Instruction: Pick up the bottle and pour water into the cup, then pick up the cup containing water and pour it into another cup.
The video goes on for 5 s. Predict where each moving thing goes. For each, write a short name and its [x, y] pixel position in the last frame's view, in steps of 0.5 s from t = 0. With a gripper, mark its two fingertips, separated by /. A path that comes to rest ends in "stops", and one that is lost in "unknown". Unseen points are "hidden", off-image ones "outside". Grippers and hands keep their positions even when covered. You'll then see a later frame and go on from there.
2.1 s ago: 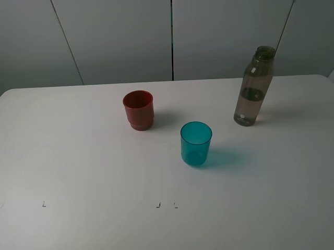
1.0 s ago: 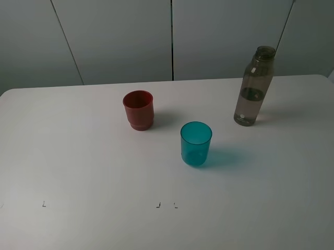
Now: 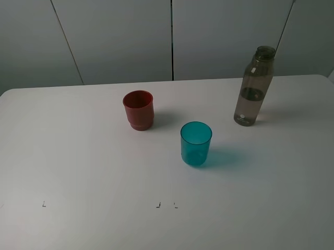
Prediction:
black robot gripper: outside outside outside [292, 96]/[318, 86] [262, 115]/[294, 107] [247, 117]/[280, 111] [240, 115]/[272, 112] [234, 108]/[267, 106] [231, 102]/[264, 100] [230, 97]/[263, 96] [229, 93]/[262, 91]

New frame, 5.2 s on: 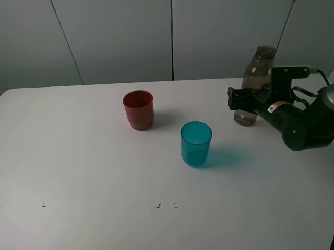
smoky transparent bottle: [254, 87] [253, 87] [251, 85] [248, 81] [240, 69] [235, 78] [231, 86] [228, 93] [226, 97] stops
black robot gripper: [229, 91]/[262, 90] [232, 91]/[261, 89] [232, 91]/[260, 88] [229, 88]/[256, 83] [223, 80]/[248, 67] [225, 89]/[240, 71] [227, 98]/[233, 74] [226, 105]/[226, 78] [224, 108]/[222, 82] [226, 107]/[220, 82] [227, 106]/[218, 82]

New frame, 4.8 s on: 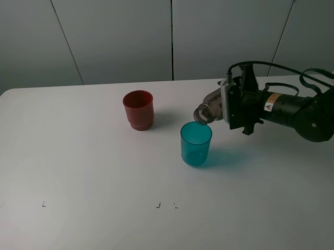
smoky transparent bottle: [226, 98] [226, 97] [226, 96] [226, 95] [226, 94] [226, 92] [226, 90] [226, 88] [225, 88] [223, 89] [221, 91]
black robot gripper: [227, 107]/[219, 83] [228, 105]/[218, 81] [229, 103]/[217, 80] [230, 101]/[216, 78] [230, 99]/[216, 76] [231, 97]/[216, 74] [231, 95]/[216, 73] [231, 93]/[215, 71] [229, 93]/[215, 70] [228, 93]/[215, 69] [222, 99]/[216, 73]

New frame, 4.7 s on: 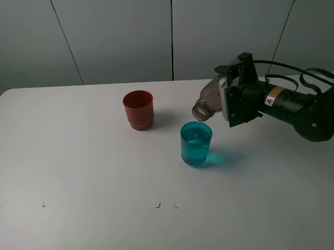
smoky transparent bottle: [223, 89] [220, 93] [232, 70] [240, 62] [248, 54] [236, 56] [222, 65] [219, 73] stops
black robot gripper: [227, 94]/[215, 69] [218, 103]/[218, 76] [213, 86]/[237, 68] [219, 75]/[244, 63] [226, 65]/[251, 58] [216, 66]/[239, 59] [204, 75]/[225, 67] [202, 82]/[223, 73] [201, 84]/[222, 73] [199, 85]/[221, 72] [203, 90]/[226, 77]

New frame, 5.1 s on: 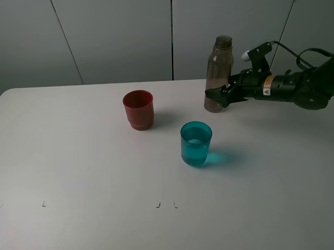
black robot gripper: [205, 93]/[229, 79] [229, 97]/[256, 82] [232, 137]/[259, 119] [223, 147]/[246, 122] [213, 156]/[232, 126] [207, 157]/[223, 124] [204, 158]/[219, 124] [200, 162]/[212, 128] [195, 162]/[206, 129] [189, 161]/[201, 128] [184, 161]/[197, 127]

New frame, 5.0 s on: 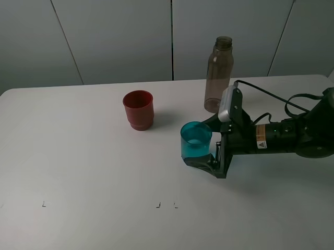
teal transparent cup: [196, 144] [196, 144] [196, 144] [196, 144] [196, 144] [196, 144] [192, 119] [188, 94] [180, 63] [168, 57] [163, 59]
black robot gripper: [184, 160]/[196, 127] [182, 159]/[193, 125] [180, 158]/[191, 123] [178, 155]/[189, 122] [179, 152]/[190, 124] [179, 149]/[190, 125] [174, 121]/[189, 99] [168, 93]/[188, 74] [158, 57]/[178, 45] [148, 51]/[168, 39] [143, 56]/[162, 44]

